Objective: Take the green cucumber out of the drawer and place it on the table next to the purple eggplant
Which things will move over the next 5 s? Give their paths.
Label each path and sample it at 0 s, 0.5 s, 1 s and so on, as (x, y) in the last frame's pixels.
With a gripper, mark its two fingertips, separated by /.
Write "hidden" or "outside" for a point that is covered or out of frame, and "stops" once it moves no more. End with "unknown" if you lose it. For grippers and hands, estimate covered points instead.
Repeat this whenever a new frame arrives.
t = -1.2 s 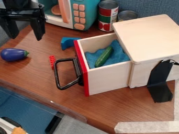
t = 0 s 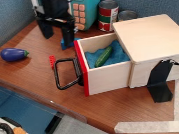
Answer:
green cucumber: (104, 57) (104, 57) (104, 57) (104, 57) (104, 57) (104, 57) (104, 57) (101, 56) (96, 50) (87, 37) (54, 28)
black robot gripper: (48, 38)/(69, 45) (66, 37)/(85, 46) (84, 36)/(101, 46) (84, 38)/(99, 48) (85, 44)/(100, 53) (88, 48)/(102, 58) (91, 52)/(104, 62) (93, 54)/(102, 61) (93, 49)/(97, 53) (85, 35)/(89, 39) (51, 27)/(56, 30)

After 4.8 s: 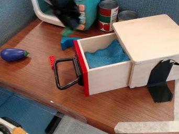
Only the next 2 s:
green cucumber: (71, 28) (38, 31) (22, 39) (24, 48) (27, 45)
purple eggplant: (14, 55) (14, 55) (14, 54) (13, 55) (11, 56)
black robot gripper: (69, 27)/(74, 30) (35, 31)/(41, 32) (18, 40)/(26, 40) (20, 49)/(28, 49) (24, 47)/(31, 47)

